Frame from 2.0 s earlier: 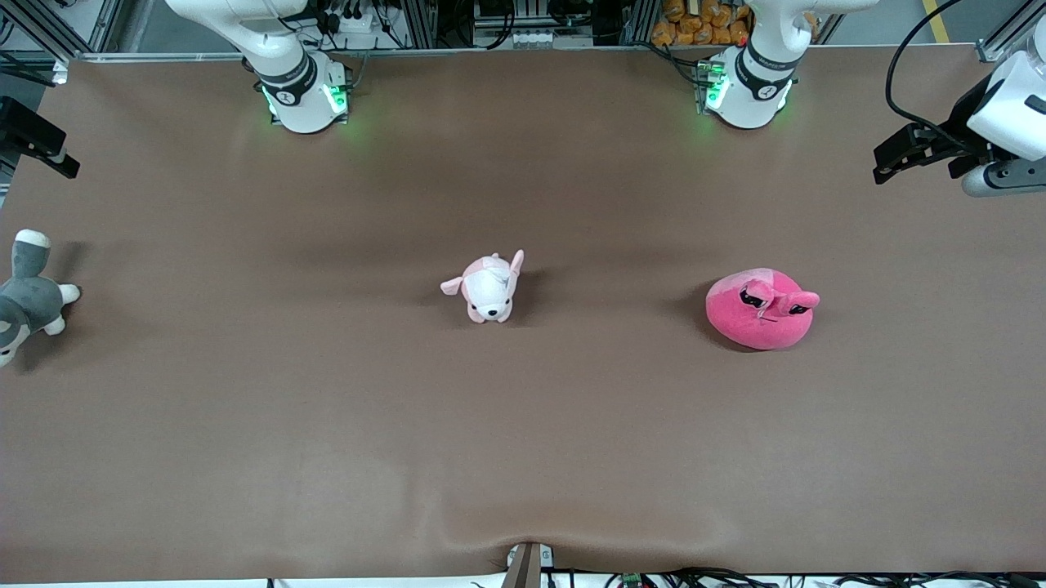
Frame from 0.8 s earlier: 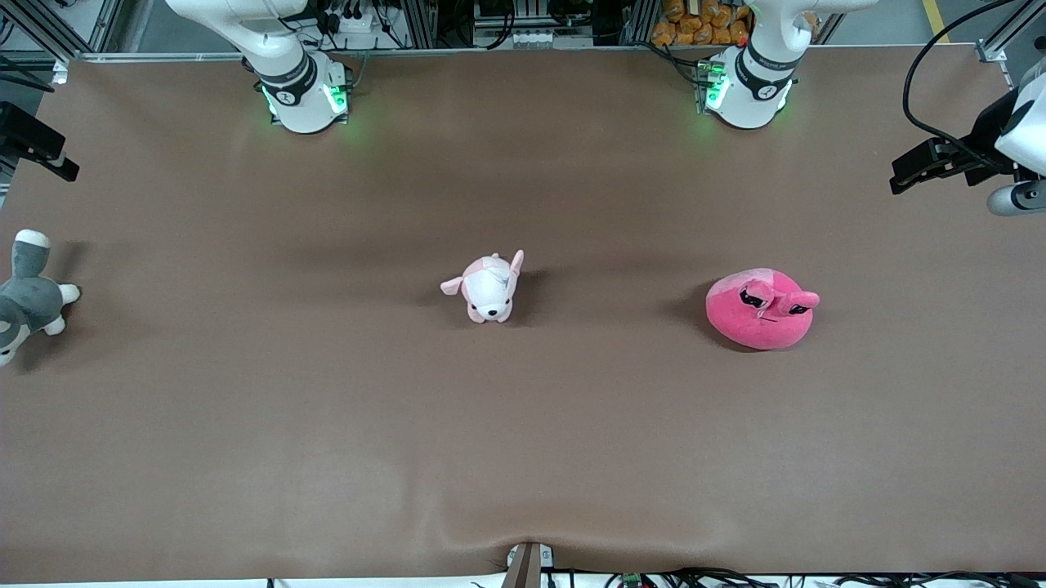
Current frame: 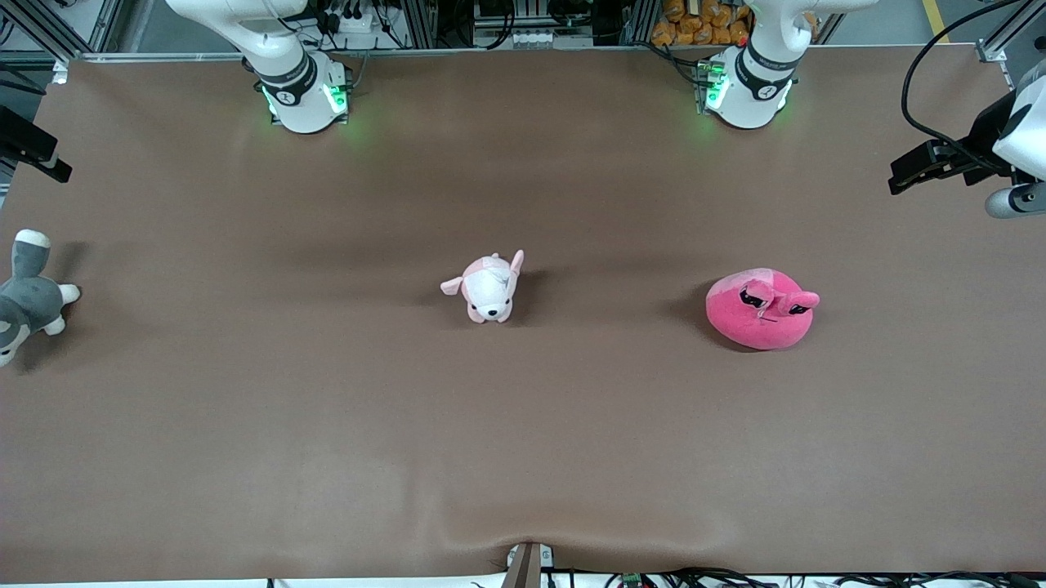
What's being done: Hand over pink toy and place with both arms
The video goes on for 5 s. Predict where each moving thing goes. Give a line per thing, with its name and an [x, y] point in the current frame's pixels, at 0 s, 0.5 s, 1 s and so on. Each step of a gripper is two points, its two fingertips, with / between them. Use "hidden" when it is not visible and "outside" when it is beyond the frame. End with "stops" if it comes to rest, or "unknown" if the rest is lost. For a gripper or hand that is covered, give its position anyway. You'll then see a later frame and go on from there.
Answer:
robot's left gripper: [897, 192]/[967, 182] [896, 191]/[965, 180] [895, 194]/[960, 175] [902, 197]/[963, 174] [913, 202]/[965, 170] [884, 224]/[918, 178] [859, 248]/[877, 193] [851, 276]/[854, 221] [830, 302]/[828, 251] [811, 312]/[810, 262] [798, 315]/[797, 269]
robot's right gripper: outside/[65, 175] outside/[64, 176] outside/[63, 176] outside/[61, 176] outside/[60, 176] outside/[58, 195] outside/[66, 201] [26, 198]/[91, 205] [100, 196]/[153, 213] [184, 191]/[227, 220] [273, 189]/[303, 233]

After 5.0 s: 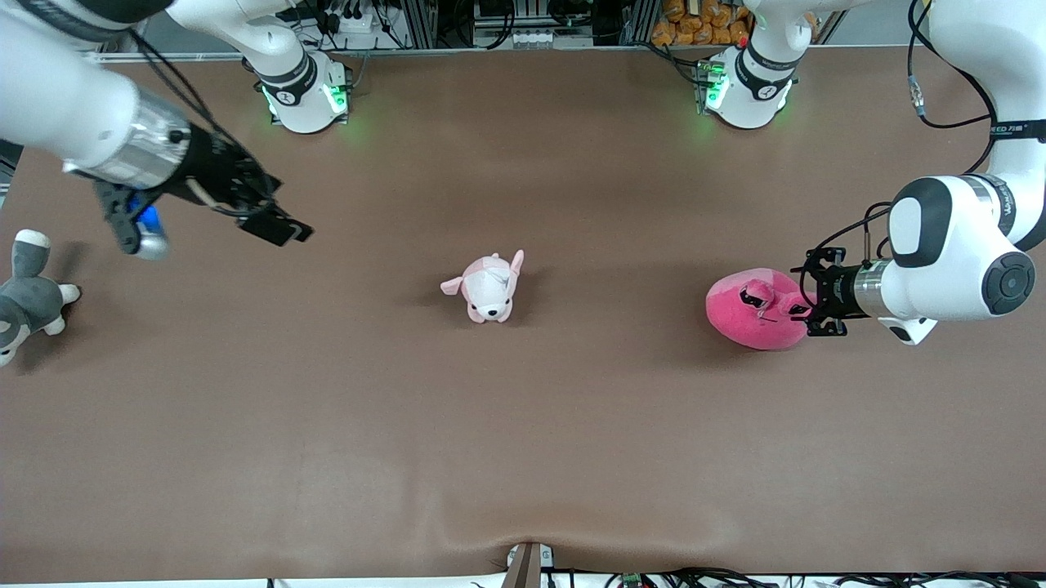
bright pink round plush toy: [762, 309] [759, 306] [745, 287] [698, 263] [634, 237] [570, 211] [552, 211] [535, 212] [532, 216] [534, 220] [478, 243]
robot's left gripper: [797, 314]/[796, 269] [789, 297]/[789, 286] [779, 279]/[779, 273] [747, 248]/[748, 241] [672, 213]/[672, 206] [583, 180]/[582, 172] [552, 167]/[551, 160] [536, 174]/[535, 167] [535, 185]/[533, 178] [535, 185]/[533, 178] [544, 201]/[536, 170]
robot's right gripper: [279, 189]/[308, 234] [396, 196]/[406, 253] [484, 217]/[476, 278] [519, 218]/[507, 277] [530, 215]/[516, 274] [532, 188]/[518, 248] [519, 142]/[512, 202] [499, 128]/[493, 191] [495, 126]/[490, 186] [498, 172]/[496, 188] [466, 197]/[465, 204]

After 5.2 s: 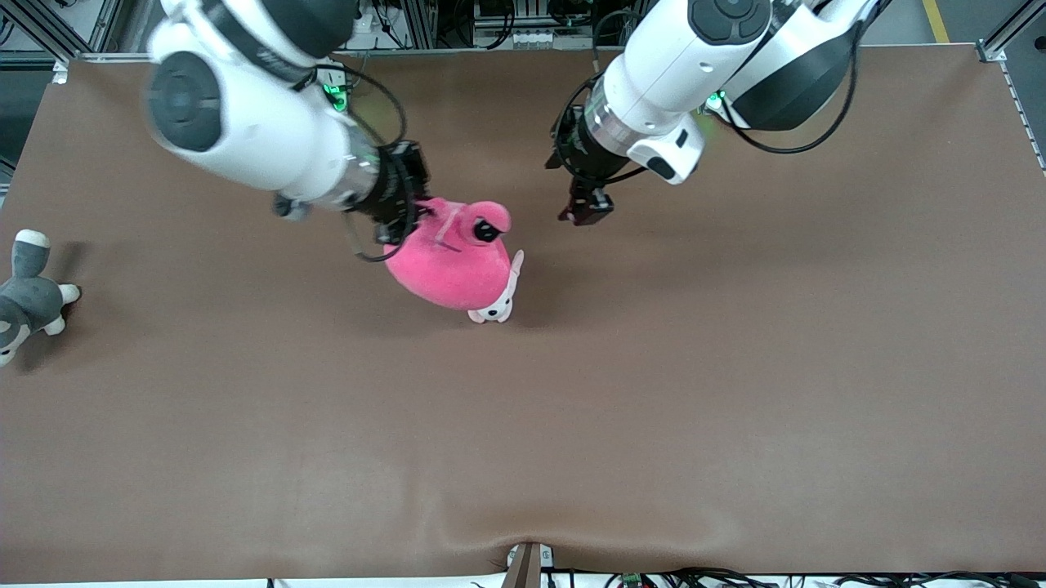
bright pink round plush toy: [449, 255] [302, 316] [256, 331] [238, 333] [220, 336] stops
robot's left gripper: [565, 212]/[553, 166] [689, 222]/[700, 162] [800, 233]/[841, 187] [845, 244]/[904, 214] [839, 258]/[898, 231] [844, 263]/[909, 242] [845, 225]/[908, 209] [836, 200]/[902, 190] [862, 182]/[929, 177] [893, 176]/[963, 170] [904, 176]/[978, 169]
robot's right gripper: [434, 205]/[433, 212] [260, 274]/[260, 281] [158, 296]/[159, 302] [169, 294]/[171, 301] [109, 274]/[123, 314] [61, 205]/[103, 233] outside/[56, 143] [8, 139]/[84, 141] stops

